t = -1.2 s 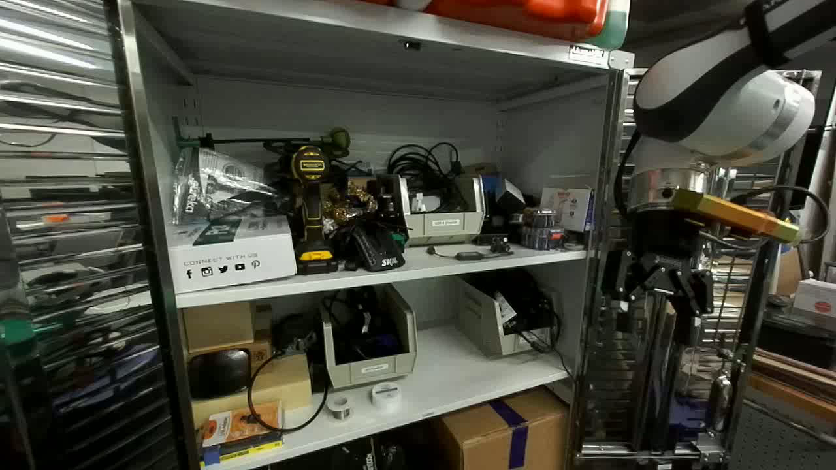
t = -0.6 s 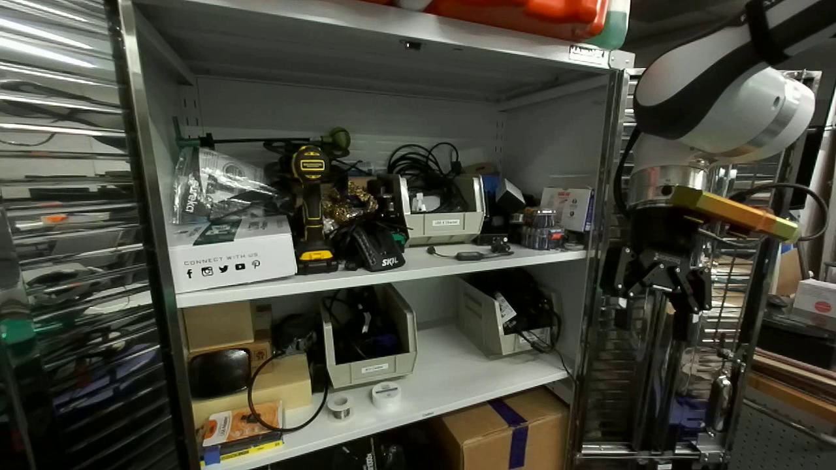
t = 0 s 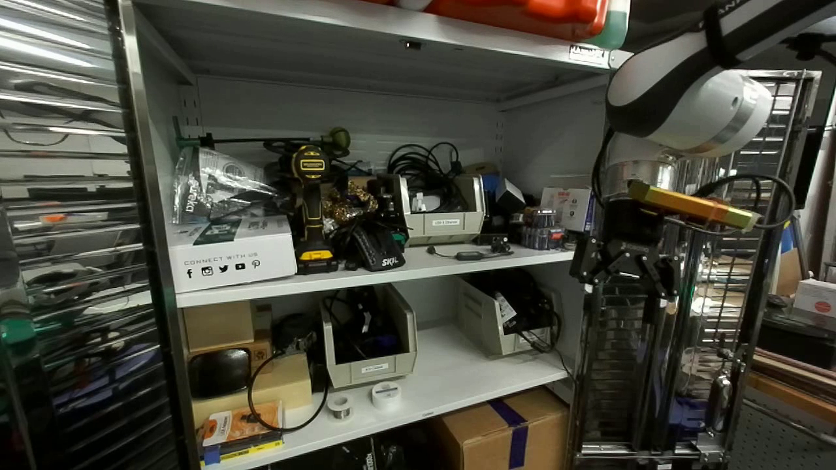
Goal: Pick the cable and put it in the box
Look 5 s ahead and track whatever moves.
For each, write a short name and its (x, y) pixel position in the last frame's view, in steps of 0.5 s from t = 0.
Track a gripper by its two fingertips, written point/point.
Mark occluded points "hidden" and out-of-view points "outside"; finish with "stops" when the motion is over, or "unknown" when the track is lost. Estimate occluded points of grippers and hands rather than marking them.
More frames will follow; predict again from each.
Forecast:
gripper: (649, 325)/(593, 315) (590, 285)/(541, 277) (571, 257)/(532, 259) (562, 249)/(538, 260) (541, 240)/(532, 256) (485, 231)/(483, 250) (457, 242)/(463, 257) (461, 250)/(477, 261) (464, 254)/(480, 266) (469, 259)/(479, 266) (473, 260)/(479, 266)

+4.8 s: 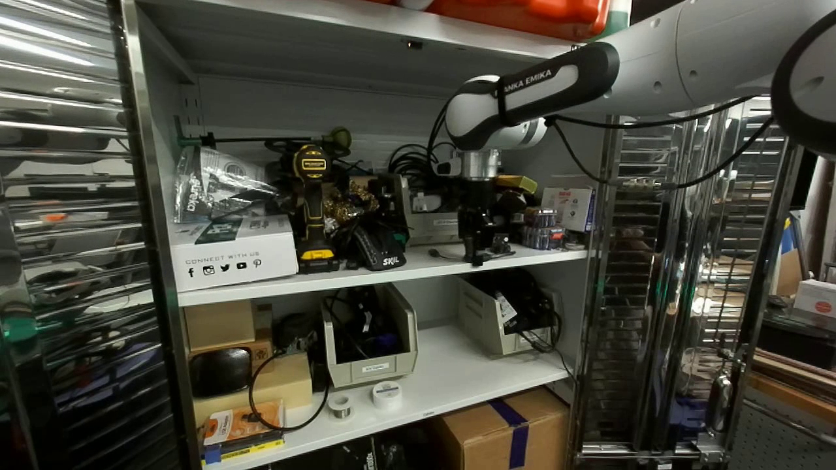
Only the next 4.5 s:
black cable with inline module: (472, 255) (476, 250) (475, 239) (475, 203) (463, 186) (449, 179) (436, 187) stops
gripper: (472, 261)/(479, 266) (470, 251)/(472, 258) (460, 232)/(457, 241) (462, 195)/(455, 204) (458, 148)/(447, 156) (445, 153)/(433, 159) (430, 156)/(418, 161) (432, 161)/(413, 169) (435, 163)/(404, 173) (452, 169)/(417, 175)

